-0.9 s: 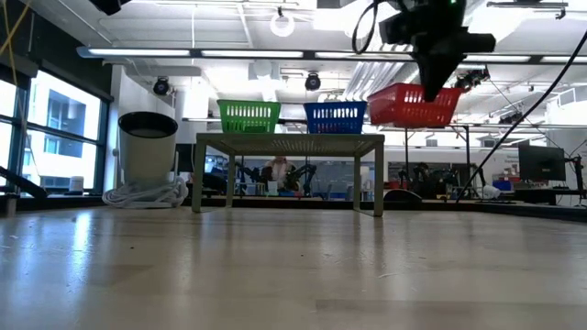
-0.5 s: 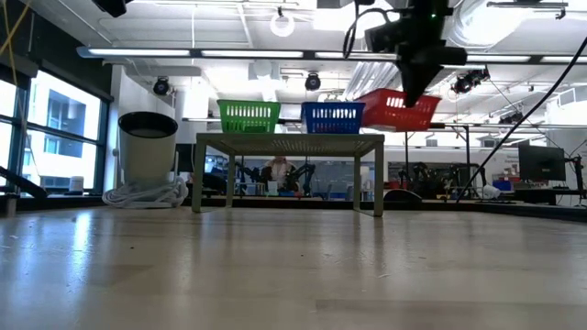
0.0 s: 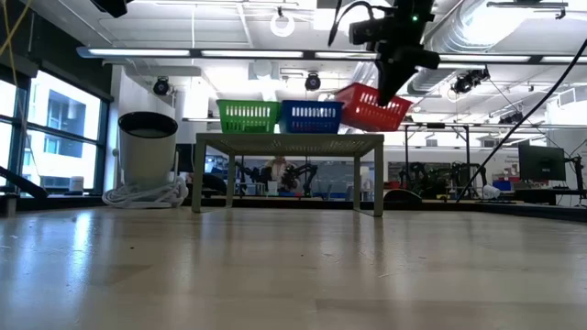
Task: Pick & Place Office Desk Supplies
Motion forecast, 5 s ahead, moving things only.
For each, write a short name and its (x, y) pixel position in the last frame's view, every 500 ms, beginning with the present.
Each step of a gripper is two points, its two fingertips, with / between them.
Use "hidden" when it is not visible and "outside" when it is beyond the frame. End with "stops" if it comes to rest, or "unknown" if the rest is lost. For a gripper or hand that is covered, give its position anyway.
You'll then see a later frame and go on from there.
red plastic basket: (372, 108) (365, 113) stops
robot's left gripper: (121, 10)/outside (121, 10)/outside (118, 9)/outside (118, 9)/outside (118, 9)/outside (116, 8)/outside (185, 43)/(180, 35) (167, 27)/(164, 25) outside (125, 25)/(125, 25) (114, 27)/(114, 27)
robot's right gripper: (384, 103)/(384, 103) (375, 111)/(374, 111) (368, 109)/(367, 109) (361, 108)/(360, 105) (353, 94)/(350, 87) (394, 39)/(384, 38) outside outside outside (500, 41)/(499, 41) (498, 61)/(498, 61)

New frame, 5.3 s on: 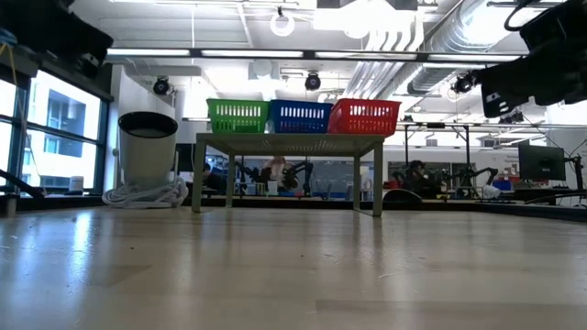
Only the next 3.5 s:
robot's left gripper: (110, 36)/(110, 36) (88, 45)/(88, 45) (103, 45)/(103, 45) (134, 75)/(134, 75) (138, 90)/(138, 89) stops

